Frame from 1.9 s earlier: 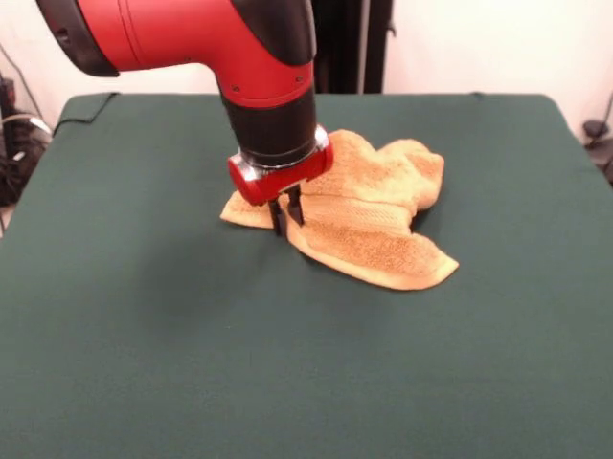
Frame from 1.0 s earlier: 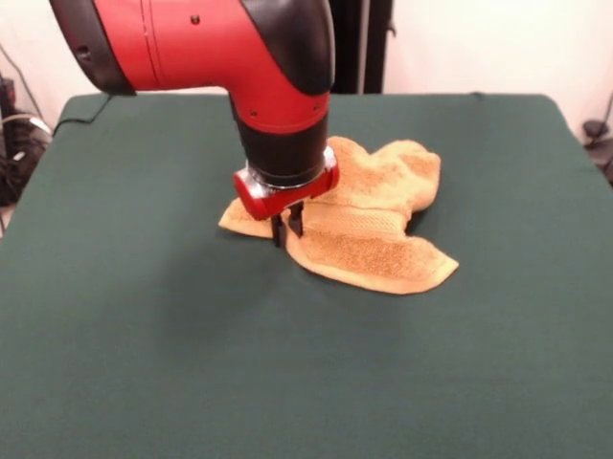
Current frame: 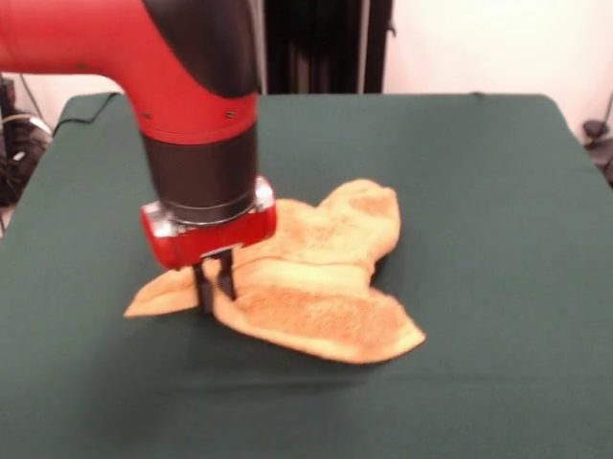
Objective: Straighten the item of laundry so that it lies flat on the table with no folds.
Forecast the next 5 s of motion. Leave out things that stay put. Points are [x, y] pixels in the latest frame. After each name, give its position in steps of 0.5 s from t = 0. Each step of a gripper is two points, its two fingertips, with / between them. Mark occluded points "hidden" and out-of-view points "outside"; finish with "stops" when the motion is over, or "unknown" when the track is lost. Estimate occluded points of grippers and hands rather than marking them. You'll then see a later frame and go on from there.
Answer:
orange towel: [299, 277] [274, 301] [259, 321] stops
gripper: [218, 305]/[217, 305] [181, 319]/[181, 319] [197, 320]/[149, 335] [193, 325]/[144, 341] [199, 301]/[149, 316] [208, 261]/[163, 273] [217, 256]/[174, 268] [228, 254]/[185, 266] [240, 246]/[199, 257] [272, 228]/[232, 238] [307, 223]/[269, 231]

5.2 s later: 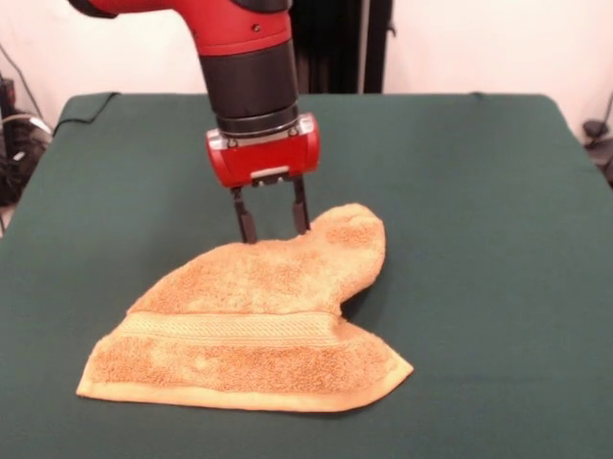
orange towel: [259, 322] [259, 322] [259, 324] [261, 324] [262, 322] [261, 320] [256, 317] [250, 312] [240, 306] [231, 303] [225, 296]
gripper: [289, 233]/[251, 241] [285, 239]/[247, 248] [292, 241]/[254, 251] [302, 237]/[263, 247] [278, 242]/[278, 242] [266, 242]/[266, 242] [247, 233]/[247, 233] [228, 216]/[228, 216] [219, 206]/[219, 206] [211, 204]/[211, 204] [203, 196]/[203, 196]

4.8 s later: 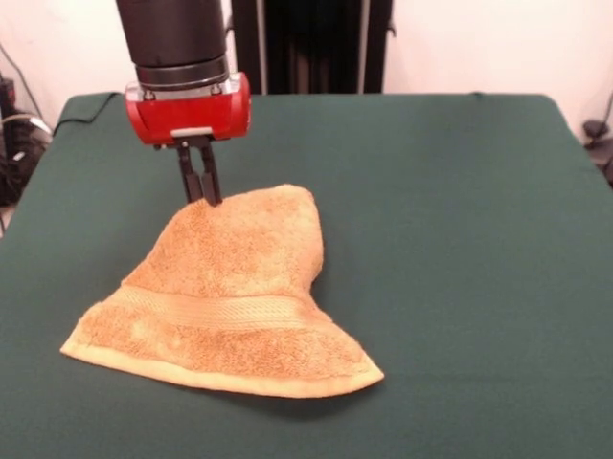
orange towel: [227, 299] [219, 290] [214, 285] stops
gripper: [209, 202]/[209, 202] [201, 194]/[201, 194] [192, 167]/[192, 167] [177, 145]/[177, 145] [176, 141]/[176, 141] [195, 137]/[191, 137] [220, 137]/[185, 135] [230, 137]/[194, 137] [255, 138]/[217, 139] [291, 142]/[252, 146] [343, 145]/[303, 153]

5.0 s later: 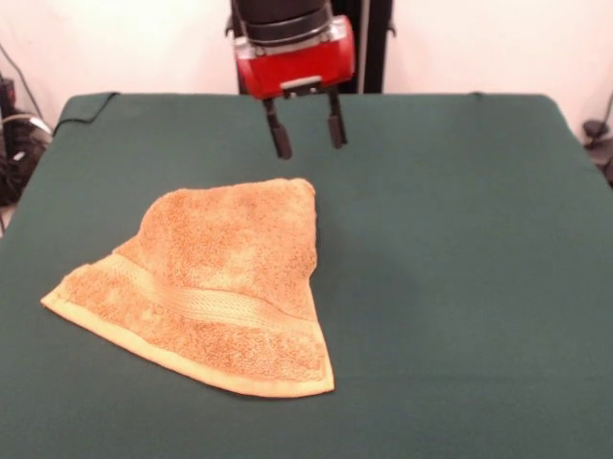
gripper: [356, 147]/[316, 156] [381, 166]/[341, 177] [398, 212]/[352, 226] [400, 240]/[351, 256] [369, 265]/[330, 288] [275, 278]/[240, 302] [211, 287]/[176, 311] [224, 297]/[192, 322] [254, 295]/[226, 321] [279, 299]/[256, 325] [299, 304]/[278, 331]

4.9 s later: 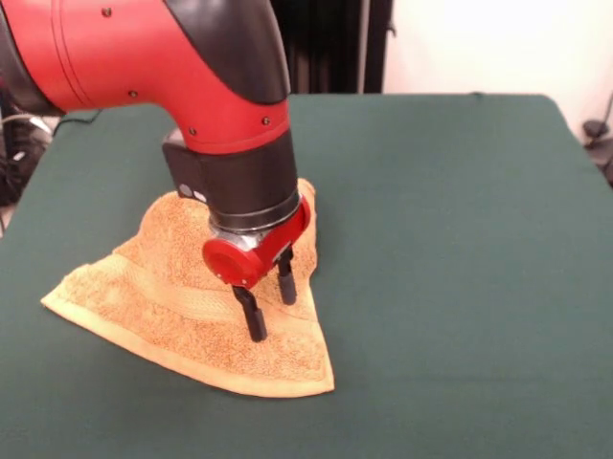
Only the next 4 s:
orange towel: [214, 284] [216, 286] [218, 291] [221, 295] [221, 295] [220, 288] [218, 274] [218, 269] [220, 264]
gripper: [290, 301]/[268, 328] [303, 310]/[282, 336] [308, 324]/[287, 351] [304, 350]/[304, 350] [304, 354]/[304, 354] [302, 339]/[302, 339] [306, 318]/[306, 318] [308, 312]/[308, 312] [311, 307]/[311, 307]

